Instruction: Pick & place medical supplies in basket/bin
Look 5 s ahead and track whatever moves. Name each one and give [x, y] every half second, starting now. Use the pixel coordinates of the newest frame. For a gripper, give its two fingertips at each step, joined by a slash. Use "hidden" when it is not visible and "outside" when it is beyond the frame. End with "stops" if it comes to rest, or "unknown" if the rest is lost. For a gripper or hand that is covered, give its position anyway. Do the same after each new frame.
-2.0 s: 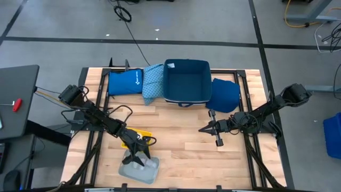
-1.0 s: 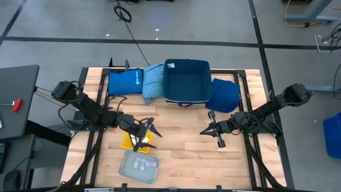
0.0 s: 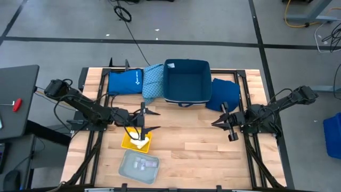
robot's left gripper: [161, 115]/[161, 126] [156, 111]/[156, 123] [150, 108]/[150, 119] [149, 105]/[151, 116] [149, 102]/[151, 113] [149, 101]/[151, 112] [149, 101]/[151, 112] [149, 101]/[151, 113] [149, 102]/[151, 113] [150, 105]/[151, 116] [150, 105]/[151, 116]
robot's right gripper: [212, 125]/[212, 124] [210, 124]/[210, 123] [208, 121]/[208, 120] [207, 117]/[207, 116] [207, 115]/[207, 113] [207, 122]/[209, 114] [218, 118]/[222, 110] [220, 111]/[226, 104] [219, 109]/[225, 101] [231, 104]/[236, 96] [224, 102]/[229, 94]

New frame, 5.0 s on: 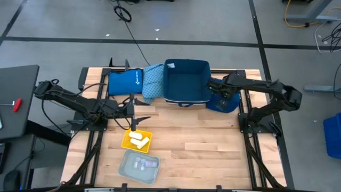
dark teal fabric basket: [187, 82] [188, 82] [191, 77] [188, 84] [184, 94] [182, 97] stops
dark blue folded garment: [223, 95] [222, 97] [221, 100] [218, 107] [214, 115] [207, 130] [196, 150] [182, 156] [170, 141] [173, 110] [183, 93]
robot's right gripper: [224, 102]/[229, 94] [216, 106]/[221, 99] [214, 110]/[217, 104] [215, 115]/[215, 115] [211, 119]/[211, 119] [211, 130]/[211, 130] [202, 154]/[202, 154] [189, 159]/[189, 158] [178, 146]/[178, 146] [181, 112]/[181, 111] [189, 93]/[189, 93]

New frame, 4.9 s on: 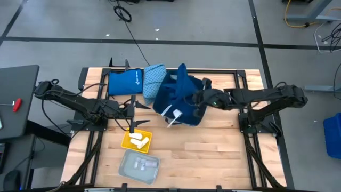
dark teal fabric basket: [182, 98] [182, 98] [182, 98] [182, 98] [182, 98] [187, 99] [194, 101] [200, 103] stops
dark blue folded garment: [182, 92] [185, 98] [185, 101] [185, 102] [185, 102] [190, 104] [197, 106] [201, 108] stops
robot's left gripper: [151, 109]/[150, 120] [151, 109]/[150, 120] [151, 109]/[150, 120] [151, 109]/[151, 120] [151, 107]/[151, 118] [151, 107]/[151, 118] [151, 107]/[151, 118] [152, 101]/[155, 111] [150, 95]/[154, 104] [153, 101]/[155, 112] [157, 97]/[160, 106]
robot's right gripper: [188, 95]/[188, 94] [185, 101]/[186, 100] [181, 102]/[184, 92] [182, 100]/[184, 92] [185, 99]/[185, 99] [198, 107]/[198, 107] [216, 108]/[216, 108] [199, 107]/[199, 107] [184, 116]/[184, 116] [186, 135]/[186, 135] [195, 144]/[195, 144]

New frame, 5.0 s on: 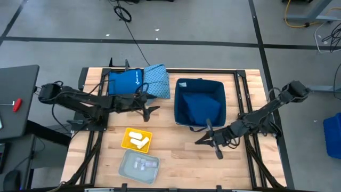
light blue patterned gown: [156, 83] [156, 83] [156, 83] [156, 83] [157, 83] [158, 82] [160, 81] [165, 73] [178, 70] [198, 89] [202, 100]
robot's left gripper: [157, 97]/[160, 106] [159, 93]/[162, 102] [157, 89]/[161, 97] [156, 89]/[158, 99] [153, 88]/[155, 98] [152, 88]/[153, 93] [155, 87]/[156, 88] [164, 76]/[164, 77] [172, 67]/[172, 68] [191, 89]/[192, 91] [194, 97]/[194, 98]
robot's right gripper: [195, 144]/[195, 144] [213, 134]/[213, 134] [215, 125]/[215, 125] [214, 126]/[214, 125] [214, 125]/[214, 125] [214, 125]/[214, 125] [213, 125]/[213, 124] [213, 125]/[213, 124] [213, 124]/[213, 124] [213, 126]/[213, 126] [217, 130]/[217, 130]

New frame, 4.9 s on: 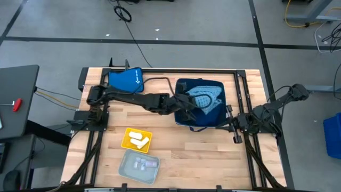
robot's left gripper: [194, 95]/[194, 96] [196, 106]/[196, 110] [198, 104]/[197, 116] [192, 98]/[191, 111] [172, 100]/[170, 115] [154, 98]/[155, 112] [146, 97]/[148, 109] [142, 99]/[142, 110] [138, 94]/[138, 104] stops
robot's right gripper: [216, 128]/[216, 128] [218, 134]/[218, 134] [218, 134]/[218, 134] [218, 134]/[218, 134] [218, 135]/[218, 134] [219, 134]/[218, 134] [219, 133]/[219, 133] [222, 130]/[222, 130] [222, 132]/[222, 132] [221, 134]/[221, 134] [214, 117]/[214, 117]

